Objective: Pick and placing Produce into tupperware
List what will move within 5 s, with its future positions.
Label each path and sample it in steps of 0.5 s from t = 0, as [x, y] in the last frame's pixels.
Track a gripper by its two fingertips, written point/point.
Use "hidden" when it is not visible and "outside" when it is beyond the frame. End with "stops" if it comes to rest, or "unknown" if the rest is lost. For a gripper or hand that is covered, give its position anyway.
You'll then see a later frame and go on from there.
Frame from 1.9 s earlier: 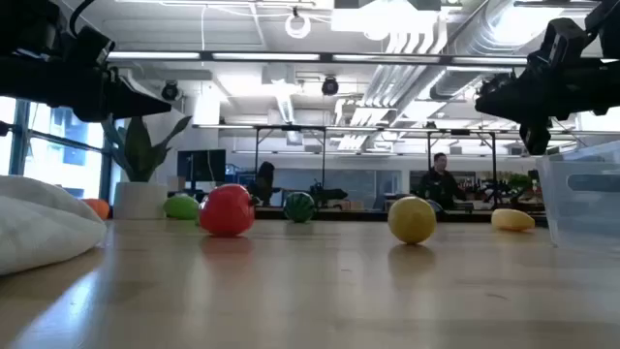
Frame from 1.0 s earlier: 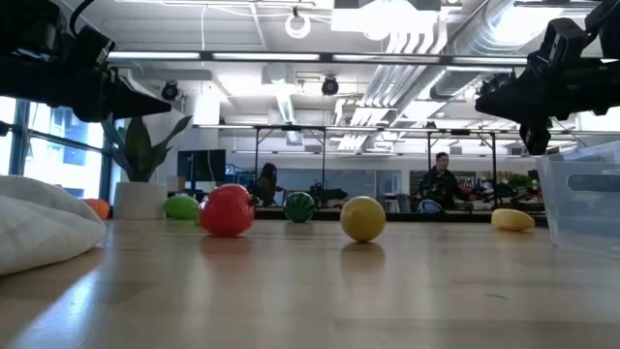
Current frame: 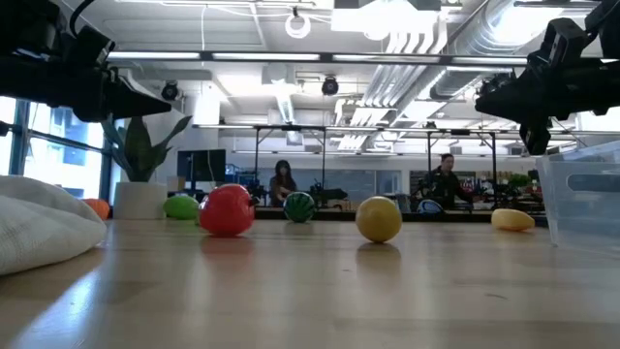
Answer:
clear plastic container: [599, 197] [599, 197] [599, 197] [599, 197] [599, 197] [599, 197] [599, 197] [599, 197] [599, 197] [594, 197] [572, 196]
yellow lemon: [379, 219] [392, 219] [404, 220] [412, 220] [397, 220] [374, 219] [373, 219] [393, 220] [409, 220] [401, 220] [384, 220]
robot's left gripper: [172, 110]/[172, 110] [174, 86]/[174, 86] [156, 9]/[156, 9] outside [187, 39]/[187, 39] [172, 51]/[172, 51] stops
robot's right gripper: [476, 104]/[475, 105] [476, 104]/[475, 105] [475, 104]/[475, 106] [474, 88]/[474, 90] [474, 78]/[474, 81] [475, 73]/[474, 76] outside [511, 22]/[511, 24] outside outside [547, 232]/[546, 232]

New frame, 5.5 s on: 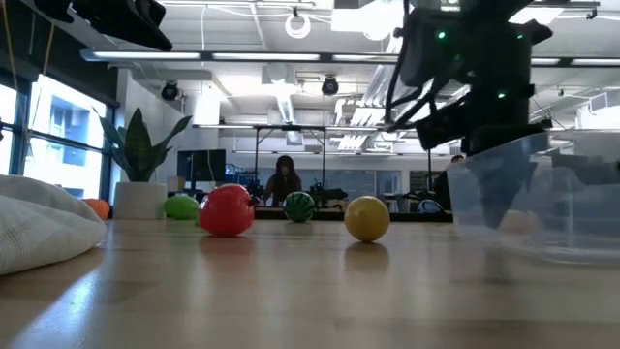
clear plastic container: [549, 196] [504, 198] [454, 199] [434, 198] [432, 197] [381, 197] [346, 194] [352, 196] [357, 198] stops
yellow lemon: [367, 219] [384, 220] [399, 220] [374, 219] [325, 219] [276, 216] [254, 216] [259, 216] [267, 216] stops
red pomegranate: [227, 210] [227, 210] [227, 210] [227, 210] [227, 210] [224, 210] [217, 210] stops
robot's right gripper: [483, 223]/[483, 223] [427, 213]/[427, 213] [364, 186]/[364, 186] [404, 206]/[404, 206] [385, 193]/[386, 194] [343, 203]/[343, 204] [323, 196]/[323, 196] [355, 209]/[355, 209] [378, 212]/[378, 212] [370, 207]/[371, 207] [374, 129]/[375, 129]

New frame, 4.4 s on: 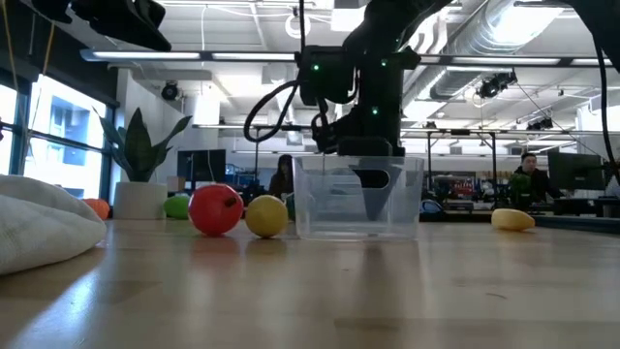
robot's right gripper: [371, 211]/[372, 211] [371, 152]/[371, 152] [423, 75]/[423, 76] [497, 91]/[498, 92] [517, 75]/[519, 76] [542, 104]/[545, 104] [504, 108]/[522, 111] [483, 177]/[502, 182] [489, 181]/[508, 185] [486, 201]/[515, 206] [481, 204]/[520, 209]

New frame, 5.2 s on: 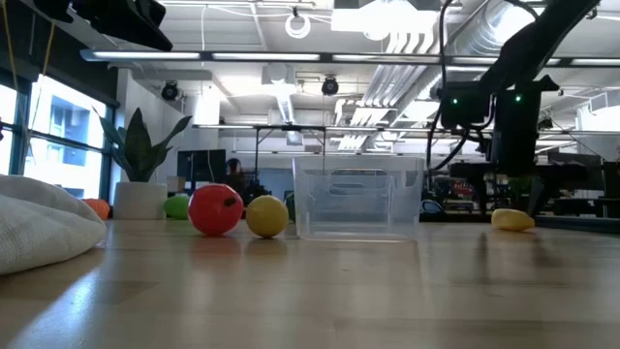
yellow corn cob: [512, 220] [512, 220] [512, 220] [509, 220] [504, 217] [496, 210] [487, 203] [442, 166] [389, 122] [353, 126] [357, 179]
robot's right gripper: [478, 213]/[517, 217] [476, 225]/[516, 228] [476, 226]/[516, 228] [479, 226]/[511, 228] [483, 226]/[504, 228] [484, 226]/[500, 227] [470, 212]/[486, 213] [420, 137]/[433, 139] [360, 47]/[368, 55] [341, 130]/[349, 135] [345, 182]/[353, 184]

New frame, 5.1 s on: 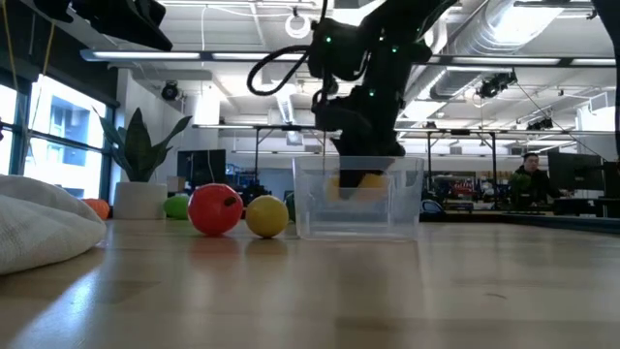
yellow corn cob: [358, 188] [356, 203] [356, 212] stops
robot's right gripper: [345, 190]/[353, 191] [344, 205]/[351, 206] [345, 215]/[353, 215] [342, 214]/[353, 214] [341, 170]/[352, 170] [403, 51]/[417, 55] outside outside outside outside outside

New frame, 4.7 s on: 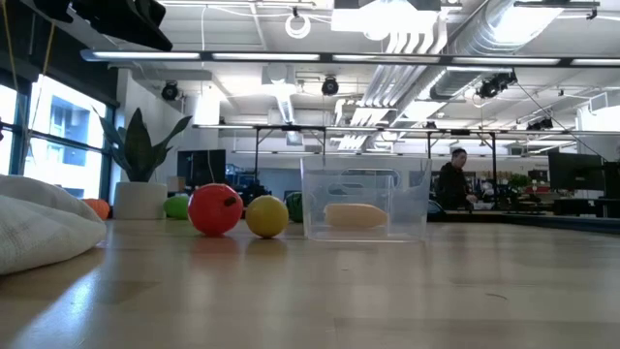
dark purple grapes: hidden hidden hidden hidden hidden hidden hidden hidden [430, 10] [412, 60] [381, 143]
robot's right gripper: outside outside outside outside outside outside outside outside outside/[517, 17] [356, 51]/[363, 66] [351, 161]/[359, 167]

